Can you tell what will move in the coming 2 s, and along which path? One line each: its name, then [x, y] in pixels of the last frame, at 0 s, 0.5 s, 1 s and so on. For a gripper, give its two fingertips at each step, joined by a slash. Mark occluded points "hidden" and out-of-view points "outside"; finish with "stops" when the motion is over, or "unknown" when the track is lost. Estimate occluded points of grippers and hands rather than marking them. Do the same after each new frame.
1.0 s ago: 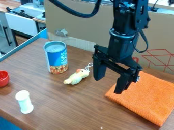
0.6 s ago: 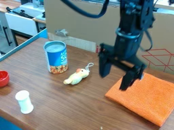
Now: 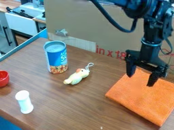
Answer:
orange cloth: [146, 94] [146, 94] [143, 100] [136, 115] [129, 129]
black robot gripper: [130, 76]/[149, 86] [131, 86]/[150, 96] [126, 98]/[146, 106] [118, 114]/[140, 118] [110, 129]/[134, 129]

